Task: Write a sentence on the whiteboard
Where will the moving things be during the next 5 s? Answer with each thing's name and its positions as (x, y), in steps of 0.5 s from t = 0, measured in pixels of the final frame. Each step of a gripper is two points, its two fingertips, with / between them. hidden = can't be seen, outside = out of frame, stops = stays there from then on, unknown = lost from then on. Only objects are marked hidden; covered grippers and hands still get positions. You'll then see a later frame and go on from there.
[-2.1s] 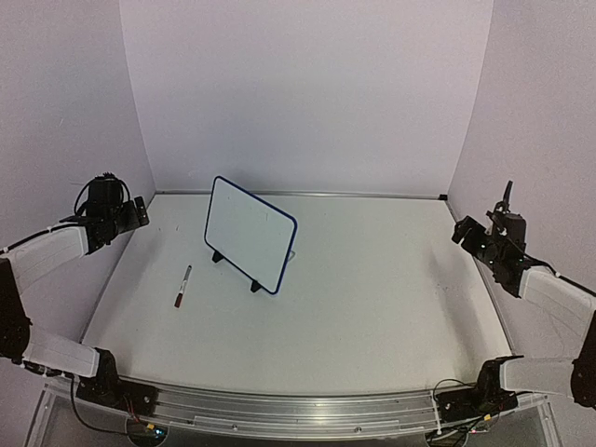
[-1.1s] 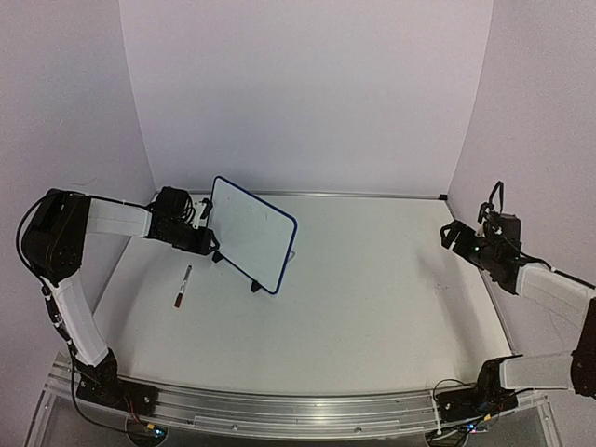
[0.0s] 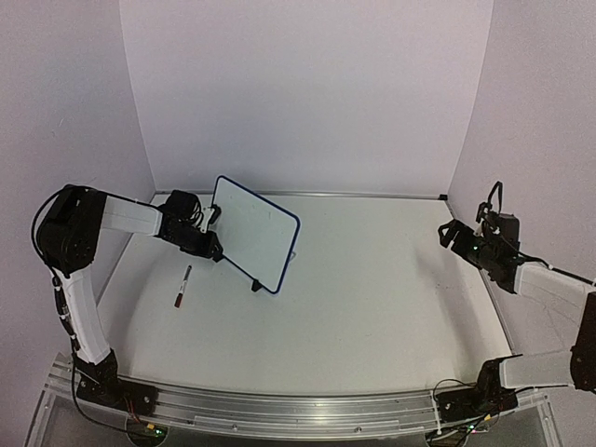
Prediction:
blue-framed whiteboard: (252, 235) (261, 235) (262, 232) (267, 231) (276, 230) (281, 230) stops
left gripper: (223, 257)/(218, 254) (230, 263)/(226, 261) (232, 267)/(228, 264) (242, 270)/(237, 268) (259, 275)/(253, 273) (267, 279)/(261, 277) (241, 274)/(233, 272) (200, 268)/(189, 268) (189, 280)/(176, 282) (187, 285)/(177, 285) (184, 283)/(178, 283)
right gripper: (441, 244)/(439, 229) (441, 244)/(439, 229) (444, 246)/(443, 230) (447, 249)/(447, 233) (449, 251)/(450, 235) (448, 253)/(450, 238) (443, 256)/(445, 242) (441, 257)/(442, 243) (441, 257)/(441, 243) (441, 257)/(441, 243) (436, 258)/(435, 243)

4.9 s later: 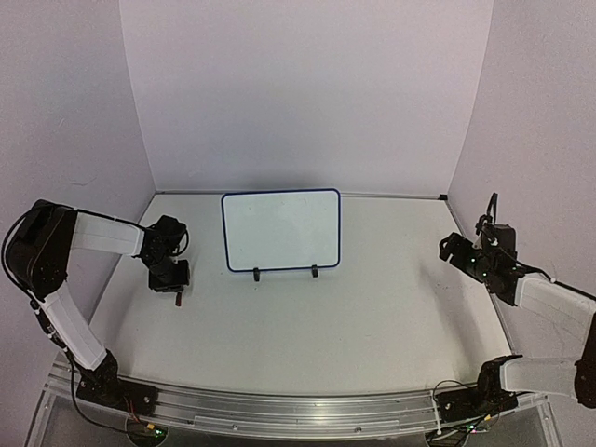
white marker: (182, 280) (181, 266) (206, 261) (262, 282) (285, 289) (291, 285) (301, 271) (300, 274) (308, 269) (334, 247) (349, 242)
red marker cap: (179, 299) (178, 289) (198, 289) (243, 309) (261, 313) (267, 308) (274, 293) (274, 295) (274, 298) (269, 303) (258, 324)
left gripper: (184, 285)/(178, 285) (183, 276)/(178, 275) (206, 274)/(204, 269) (258, 295)/(256, 290) (279, 302)/(277, 296) (288, 307)/(282, 297) (284, 310)/(279, 300) (286, 307)/(280, 297) (287, 306)/(280, 296) (282, 310)/(278, 302) (268, 325)/(266, 320)
right gripper: (440, 257)/(441, 243) (420, 260)/(411, 244) (332, 251)/(331, 246) (307, 263)/(293, 253) (289, 279)/(282, 272) (289, 280)/(283, 273) (297, 267)/(292, 260) (298, 268)/(293, 262) (308, 262)/(304, 255) (338, 241)/(333, 234) (353, 235)/(349, 228)

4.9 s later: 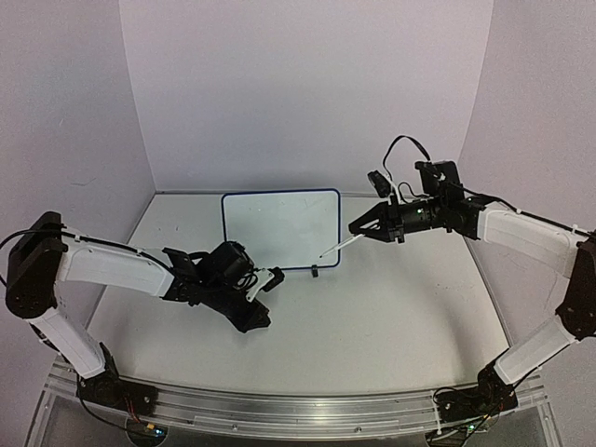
white marker: (348, 240) (351, 253) (336, 274) (328, 275) (321, 276) (313, 277) (312, 275) (312, 275) (311, 275) (313, 272) (330, 254)
left gripper: (269, 324)/(266, 319) (260, 333)/(266, 325) (261, 315)/(266, 308) (277, 308)/(280, 301) (293, 301)/(293, 294) (310, 293)/(306, 287) (312, 288)/(309, 283) (312, 287)/(309, 283) (311, 290)/(308, 285) (305, 285)/(302, 280) (277, 254)/(274, 248)
right gripper: (353, 233)/(349, 226) (355, 246)/(351, 238) (338, 265)/(333, 259) (329, 267)/(324, 261) (321, 268)/(316, 262) (312, 270)/(307, 264) (312, 272)/(304, 266) (311, 272)/(303, 266) (309, 268)/(302, 262) (312, 263)/(306, 256) (330, 246)/(325, 238)

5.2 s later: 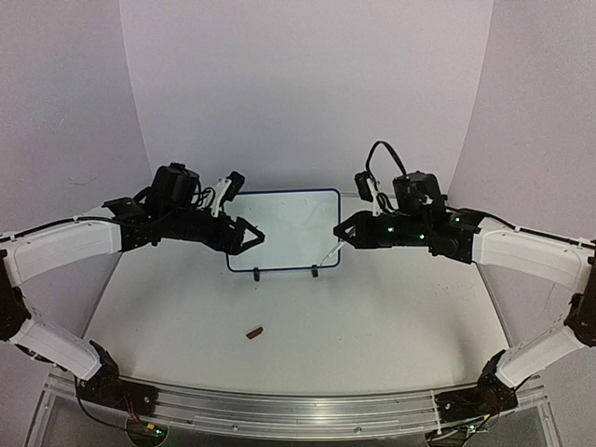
white marker: (337, 246) (320, 237) (305, 232) (298, 240) (300, 255) (307, 263) (310, 266) (311, 267) (311, 267) (320, 260) (336, 245)
left gripper: (264, 239)/(262, 234) (280, 241)/(278, 235) (294, 244)/(290, 235) (295, 254)/(290, 246) (294, 271)/(290, 265) (300, 278)/(296, 272) (304, 280)/(301, 273) (305, 281)/(302, 274) (307, 283)/(302, 271) (291, 270)/(286, 256) (240, 232)/(238, 226)
right gripper: (339, 237)/(333, 230) (324, 229)/(319, 221) (310, 223)/(304, 216) (306, 226)/(300, 220) (319, 238)/(311, 231) (326, 255)/(317, 248) (317, 264)/(310, 257) (316, 264)/(310, 258) (316, 265)/(310, 259) (324, 261)/(319, 255) (340, 248)/(336, 242)

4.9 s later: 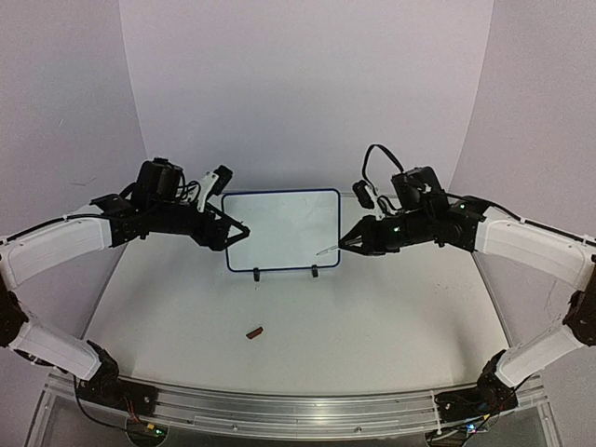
white marker: (338, 246) (328, 240) (294, 226) (263, 212) (257, 212) (251, 212) (252, 209) (252, 208) (247, 212) (250, 220) (254, 227)
left gripper: (249, 235)/(247, 229) (203, 221)/(201, 215) (214, 221)/(212, 216) (226, 223)/(225, 219) (230, 226)/(228, 222) (233, 229)/(231, 225) stops
right gripper: (342, 249)/(338, 243) (333, 243)/(328, 238) (299, 230)/(294, 224) (268, 216)/(264, 211) (262, 216)/(257, 211) (256, 216)/(251, 211) (255, 213)/(251, 208) (255, 212)/(251, 207) (251, 216)/(246, 211) (254, 223)/(250, 218) (258, 230)/(254, 225)

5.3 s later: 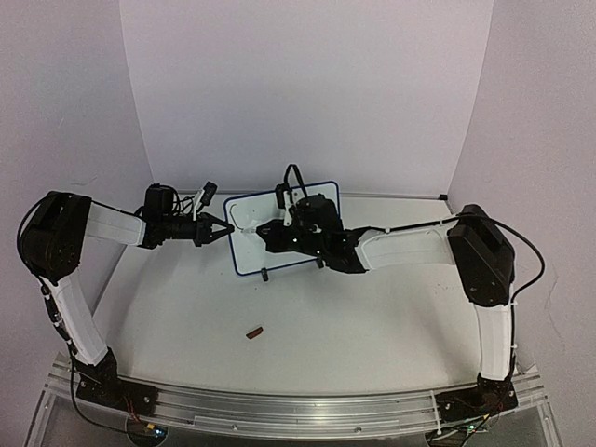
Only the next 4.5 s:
white marker: (256, 231) (255, 232) (255, 225) (256, 214) (258, 219) (258, 220) (259, 219) (259, 219) stops
right gripper: (260, 234)/(256, 229) (259, 234)/(256, 229) (259, 228)/(255, 223) (260, 217)/(256, 212) (261, 222)/(257, 217) (261, 223)/(257, 217) (261, 222)/(258, 217) (262, 222)/(258, 216) stops

